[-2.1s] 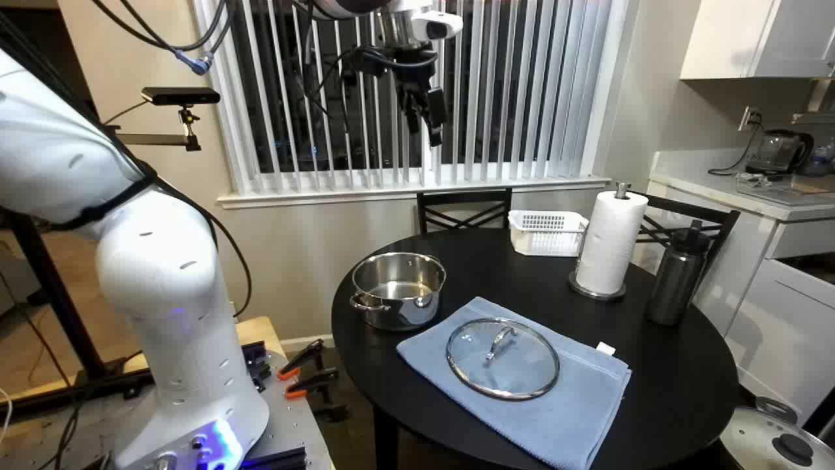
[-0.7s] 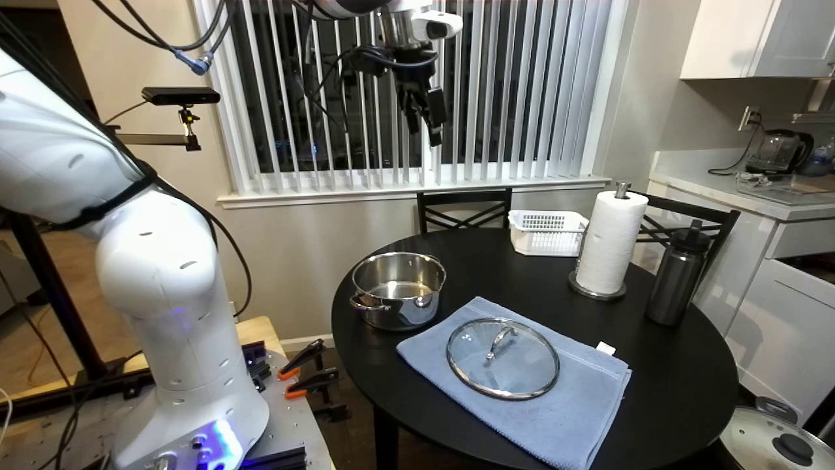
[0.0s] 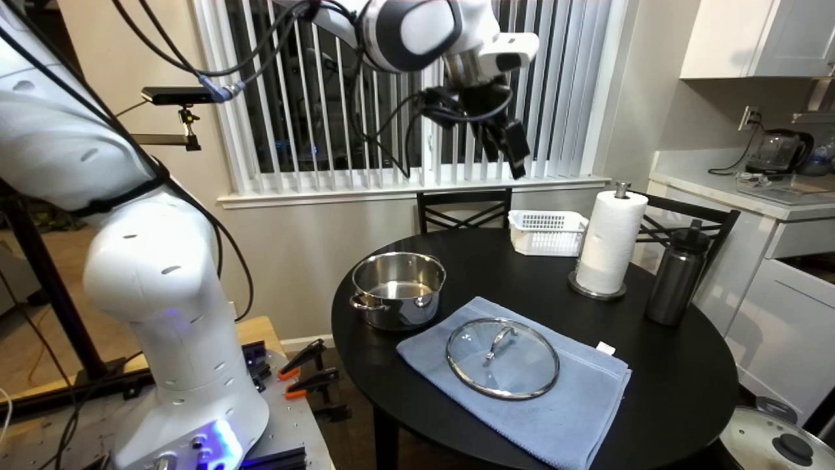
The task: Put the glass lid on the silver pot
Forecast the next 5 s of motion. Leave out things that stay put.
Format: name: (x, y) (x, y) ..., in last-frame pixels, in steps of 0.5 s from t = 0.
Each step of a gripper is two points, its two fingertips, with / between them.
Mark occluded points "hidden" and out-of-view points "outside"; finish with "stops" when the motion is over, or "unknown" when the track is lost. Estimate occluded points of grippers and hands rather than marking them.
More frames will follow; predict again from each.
gripper: (518, 175)/(494, 160) (482, 281)/(462, 257) (472, 287)/(454, 262) (520, 287)/(495, 269) (540, 303)/(506, 292) (520, 325)/(488, 315) (509, 342)/(480, 325) (523, 346)/(491, 329) (535, 344)/(499, 330) stops

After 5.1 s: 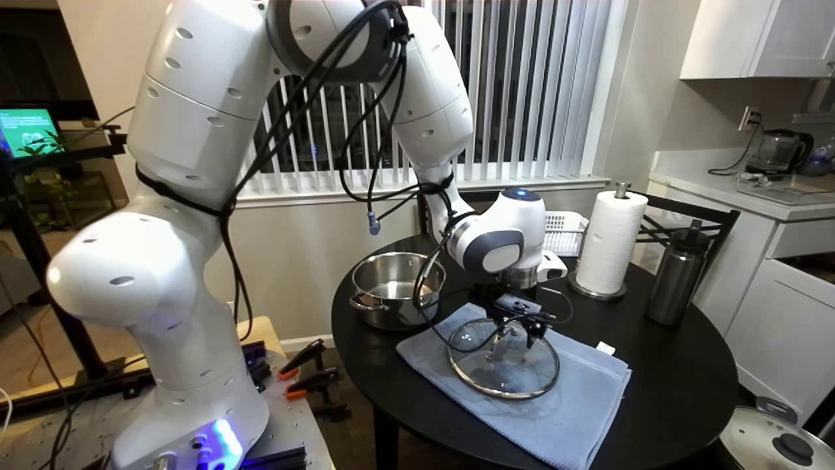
glass lid: (502, 356) (506, 358) (519, 363) (521, 329) (514, 290) (474, 274) (448, 268) (430, 267) (417, 267) (409, 268) (401, 270)
gripper: (529, 345)/(501, 334) (513, 341)/(504, 336) (524, 343)/(518, 340) (523, 311)/(517, 309) (514, 272)/(508, 271) (480, 254)/(474, 253) (445, 243)/(440, 243) (432, 243)/(427, 242) (421, 258)/(416, 256) (405, 258)/(400, 257) (403, 257)/(399, 256)

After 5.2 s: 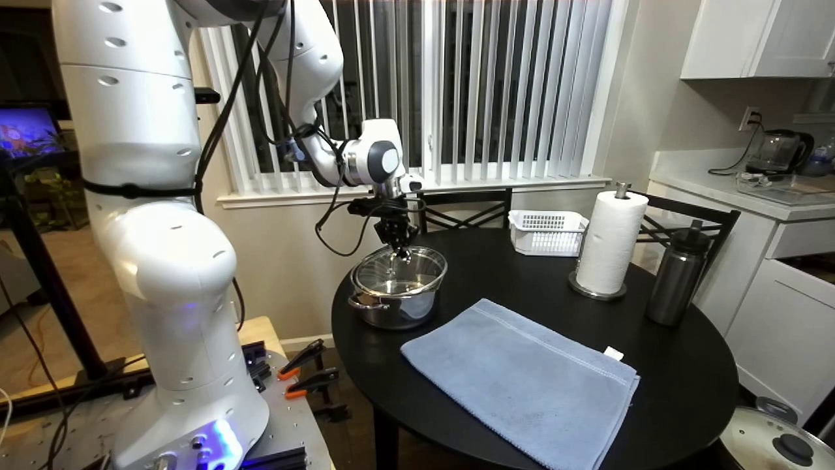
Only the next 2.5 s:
gripper: (404, 257)/(399, 256) (408, 260)/(403, 259) (405, 260)/(401, 258) (407, 262)/(400, 260) (414, 261)/(395, 255) (409, 251)/(386, 245)

